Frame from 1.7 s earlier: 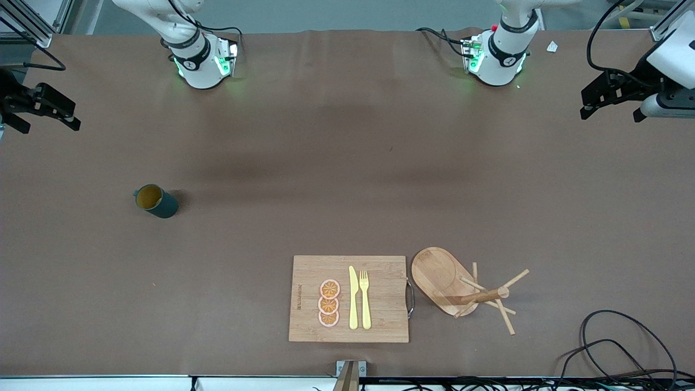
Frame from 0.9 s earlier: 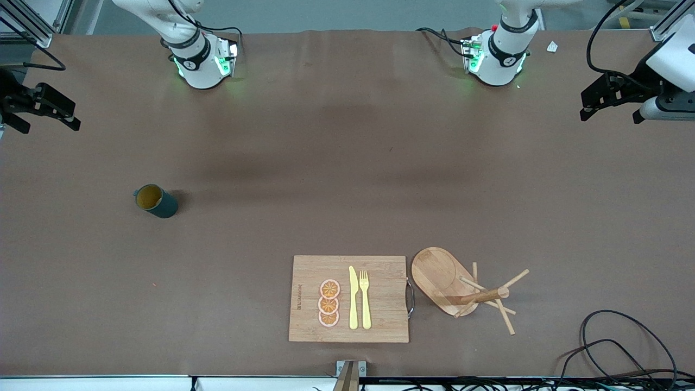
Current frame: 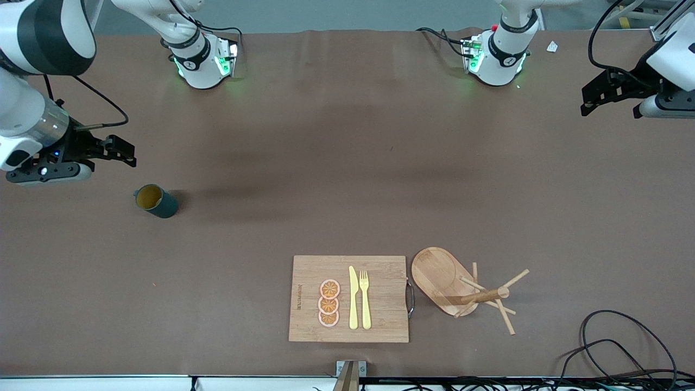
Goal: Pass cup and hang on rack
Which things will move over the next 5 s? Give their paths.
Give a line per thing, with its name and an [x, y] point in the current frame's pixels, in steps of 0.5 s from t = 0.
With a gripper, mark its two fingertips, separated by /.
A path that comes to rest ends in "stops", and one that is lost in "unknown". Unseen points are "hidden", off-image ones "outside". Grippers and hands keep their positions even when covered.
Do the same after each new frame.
dark teal cup: [156, 201] [156, 201] [156, 201] [156, 201] [156, 201] [156, 201] [156, 201] [157, 201] [170, 195] [222, 174] [292, 156]
robot's left gripper: [583, 113]/[631, 115] [589, 113]/[637, 114] [591, 113]/[639, 114] [582, 113]/[630, 115] [576, 115]/[624, 117] [574, 114]/[621, 117] [575, 116]/[623, 118] [575, 118]/[623, 121] [575, 118]/[623, 121] [539, 127]/[586, 129] [502, 143]/[545, 143]
robot's right gripper: [94, 167]/[133, 163] [122, 175]/[156, 172] [123, 180]/[156, 178] [137, 195]/[167, 193] [140, 201]/[169, 200] [146, 201]/[174, 200] [154, 202]/[172, 201] [160, 202]/[162, 202] [174, 195]/[176, 195] [225, 176]/[227, 177] [296, 159]/[297, 159]

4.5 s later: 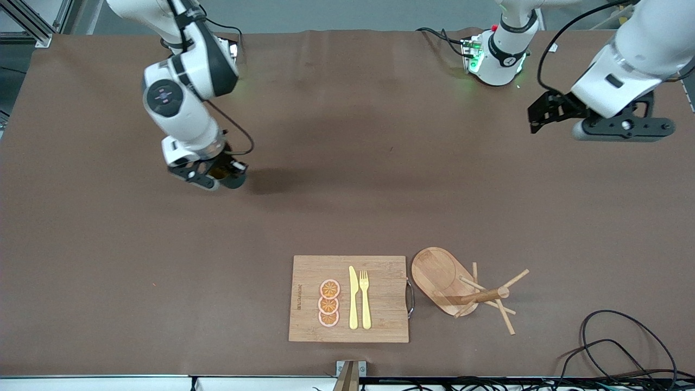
dark teal cup: [227, 172] [296, 155] [322, 155] [349, 154] [363, 155] [366, 156] stops
robot's left gripper: [535, 129]/[581, 131] [500, 144]/[542, 144] [475, 165]/[515, 165] [460, 175]/[498, 174] [440, 180]/[477, 176] [431, 179]/[468, 173] [435, 182]/[472, 176] [438, 184]/[475, 176] [429, 179]/[466, 170] [423, 163]/[462, 154] [374, 128]/[410, 112]
robot's right gripper: [232, 174]/[234, 175] [303, 158]/[304, 158] [342, 161]/[343, 162] [357, 159]/[358, 160] [370, 163]/[371, 163] [377, 165]/[378, 165] [373, 161]/[382, 170] [368, 156]/[387, 176] [334, 157]/[356, 179] [287, 153]/[316, 171] [216, 160]/[250, 172]

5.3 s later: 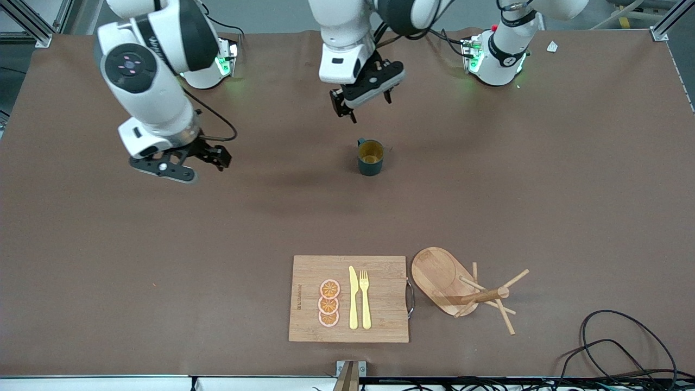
dark teal cup: [370, 157] [370, 157] [370, 157] [370, 157] [370, 157] [370, 157] [368, 159] [365, 163] [357, 172] [363, 198] [383, 224]
robot's left gripper: [354, 120]/[386, 102] [340, 123]/[363, 104] [343, 136]/[361, 121] [346, 141]/[363, 129] [349, 143]/[365, 133] [352, 147]/[367, 138] [355, 151]/[367, 143] [357, 152]/[362, 149] [338, 157]/[343, 153] [349, 185]/[355, 180] [378, 217]/[382, 210]
robot's right gripper: [184, 158]/[220, 167] [113, 151]/[152, 154] [64, 149]/[104, 150] [62, 155]/[100, 155] [57, 154]/[96, 154] [43, 141]/[85, 140] stops

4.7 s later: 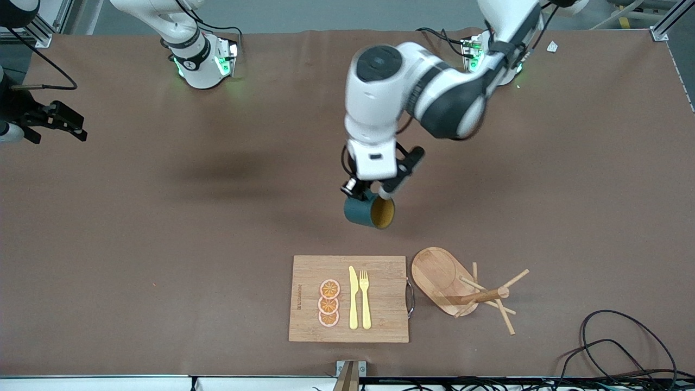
dark teal cup: [369, 211] [391, 231] [410, 249] [433, 265] [458, 277] [464, 279] stops
robot's left gripper: [359, 198]/[364, 192] [388, 224]/[392, 217] [421, 245]/[423, 238] [442, 260]/[442, 252] [474, 274]/[473, 266] [477, 277]/[476, 268] [475, 277]/[474, 269] [476, 278]/[475, 270] [483, 288]/[479, 262] [486, 280]/[484, 242] [501, 227]/[525, 205]

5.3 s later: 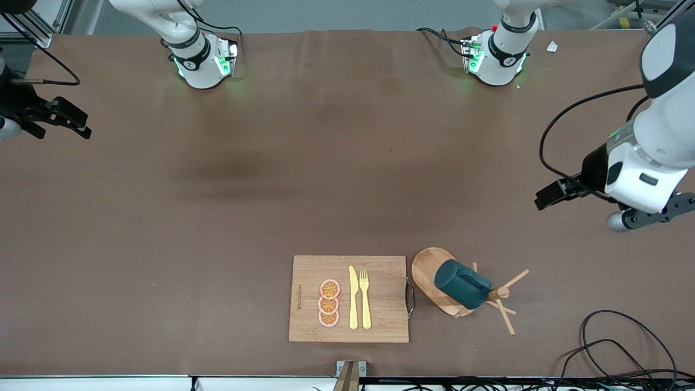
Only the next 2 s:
robot's left gripper: [539, 205]/[578, 194] [571, 168]/[619, 165] [582, 133]/[633, 134] [566, 117]/[614, 120] [577, 119]/[624, 121]

